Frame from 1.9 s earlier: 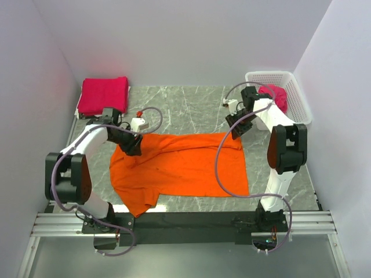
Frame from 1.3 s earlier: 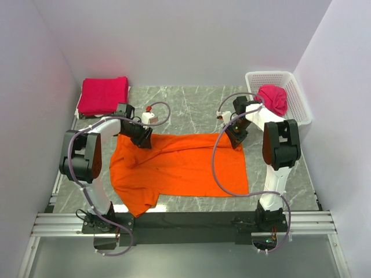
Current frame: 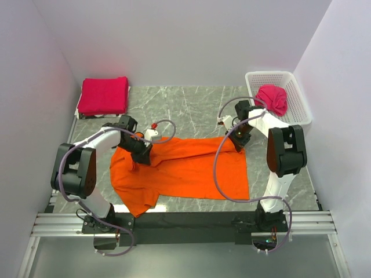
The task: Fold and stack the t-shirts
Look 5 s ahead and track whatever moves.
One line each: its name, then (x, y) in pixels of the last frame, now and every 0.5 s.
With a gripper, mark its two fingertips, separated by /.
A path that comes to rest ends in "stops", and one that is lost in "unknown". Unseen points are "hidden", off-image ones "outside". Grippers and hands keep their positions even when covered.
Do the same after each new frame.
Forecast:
orange t-shirt: (176, 171) (176, 171) (176, 171) (176, 170) (176, 169) (176, 169) (176, 169) (176, 169) (176, 169) (175, 165) (174, 159)
robot's left gripper: (151, 165)/(151, 165) (150, 170)/(150, 171) (141, 147)/(144, 151) (130, 140)/(133, 142) (117, 131)/(122, 132) (118, 130)/(124, 131) (120, 133)/(125, 134) (121, 130)/(125, 130) (123, 134)/(127, 134) (121, 128)/(121, 128) (117, 123)/(121, 124)
robot's right gripper: (237, 151)/(237, 151) (239, 154)/(240, 152) (232, 144)/(234, 142) (235, 147)/(237, 146) (234, 143)/(238, 140) (235, 140)/(239, 138) (235, 141)/(239, 138) (235, 141)/(239, 138) (235, 141)/(239, 138) (236, 138)/(240, 136) (233, 130)/(239, 126)

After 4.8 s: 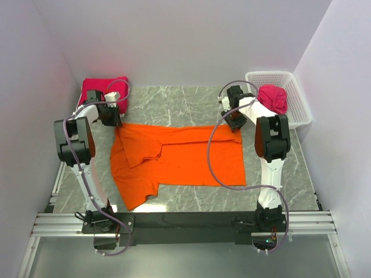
orange t-shirt: (174, 159) (173, 159) (174, 156) (175, 147) (175, 144) (175, 144) (175, 144) (175, 144) (175, 147) (175, 140) (175, 136)
robot's left gripper: (119, 125)/(122, 125) (112, 114)/(117, 114) (127, 139)/(130, 139) (131, 128)/(134, 128) (121, 128)/(126, 132) (123, 153)/(127, 158) (124, 160)/(126, 167) (124, 166)/(124, 166) (121, 168)/(121, 168) (121, 146)/(121, 146) (123, 137)/(124, 139)
robot's right gripper: (233, 131)/(238, 128) (232, 130)/(236, 127) (233, 142)/(237, 140) (232, 126)/(237, 124) (237, 144)/(244, 137) (236, 163)/(240, 156) (239, 165)/(241, 161) (241, 162)/(241, 162) (244, 162)/(244, 162) (242, 143)/(242, 143) (238, 137)/(239, 135)

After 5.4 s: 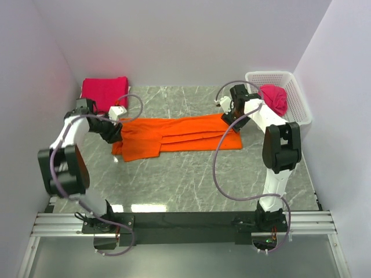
robot's left gripper: (118, 134)/(123, 140) (126, 157)/(132, 162) (130, 156)/(130, 156) (134, 123)/(134, 123) (137, 116)/(137, 116) (130, 124)/(136, 127) (135, 124)/(140, 128) (151, 134)/(153, 138) (155, 115)/(158, 119) (134, 112)/(139, 118) (132, 120)/(137, 127)
robot's right gripper: (235, 132)/(241, 126) (229, 140)/(235, 136) (229, 141)/(235, 137) (230, 140)/(237, 136) (231, 140)/(238, 135) (229, 139)/(235, 134) (222, 135)/(229, 131) stops

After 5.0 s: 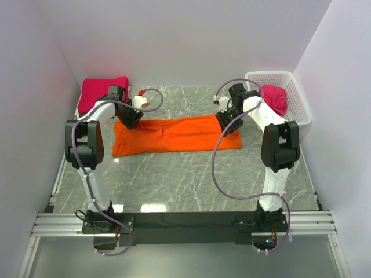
orange t-shirt: (176, 135) (176, 135) (176, 135) (176, 135) (176, 135) (176, 135) (176, 135) (178, 139) (181, 145) stops
robot's left gripper: (132, 120)/(137, 127) (133, 122)/(137, 126) (134, 120)/(134, 120) (133, 128)/(133, 128) (131, 144)/(134, 148) (137, 125)/(140, 128) (155, 133)/(158, 136) (125, 116)/(140, 124) (126, 134)/(141, 133) (140, 139)/(140, 139) (155, 109)/(159, 109)
robot's right gripper: (223, 136)/(229, 132) (223, 137)/(229, 133) (224, 137)/(230, 133) (224, 137)/(230, 134) (225, 137)/(231, 134) (224, 134)/(226, 133) (221, 132)/(223, 132) (224, 148)/(225, 148) (230, 147)/(232, 147) (229, 150)/(230, 149) (211, 174)/(213, 173)

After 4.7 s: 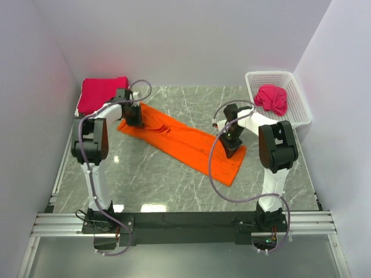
orange t-shirt: (184, 144) (182, 143) (182, 143) (178, 150) (173, 142) (171, 134) (171, 134) (171, 134) (171, 134) (171, 135) (172, 139)
robot's left gripper: (144, 127)/(144, 127) (157, 102)/(171, 106) (134, 87)/(141, 86) (159, 114)/(161, 114) (167, 111)/(168, 111) (158, 101)/(169, 100) (120, 100)/(132, 111) (129, 160)/(134, 172) (145, 174)/(145, 188) (152, 178)/(151, 185) (150, 183)/(150, 183)
robot's right gripper: (227, 158)/(228, 157) (204, 172)/(206, 171) (206, 168)/(207, 167) (190, 181)/(192, 178) (202, 158)/(205, 156) (204, 150)/(208, 146) (198, 177)/(200, 168) (192, 186)/(192, 177) (189, 181)/(189, 181) (189, 183)/(189, 183) (191, 189)/(191, 189)

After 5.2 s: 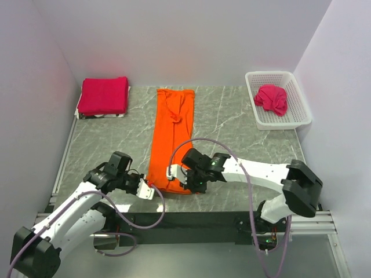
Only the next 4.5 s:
orange t-shirt: (173, 142) (174, 136) (174, 131) (174, 126) (173, 122) stops
robot's left gripper: (150, 186)/(150, 186) (153, 170)/(153, 170) (151, 141)/(151, 141) (156, 127)/(156, 127) (156, 122)/(156, 122) (142, 112)/(147, 121) (142, 153)/(147, 153) (145, 153)/(150, 150) (148, 152)/(151, 150) (152, 153)/(152, 153)
robot's right gripper: (192, 192)/(192, 192) (194, 169)/(194, 169) (191, 139)/(191, 139) (191, 128)/(191, 128) (190, 122)/(190, 122) (196, 121)/(200, 115) (196, 152)/(200, 150) (188, 153)/(193, 152) (186, 152)/(190, 151) (189, 152)/(189, 152)

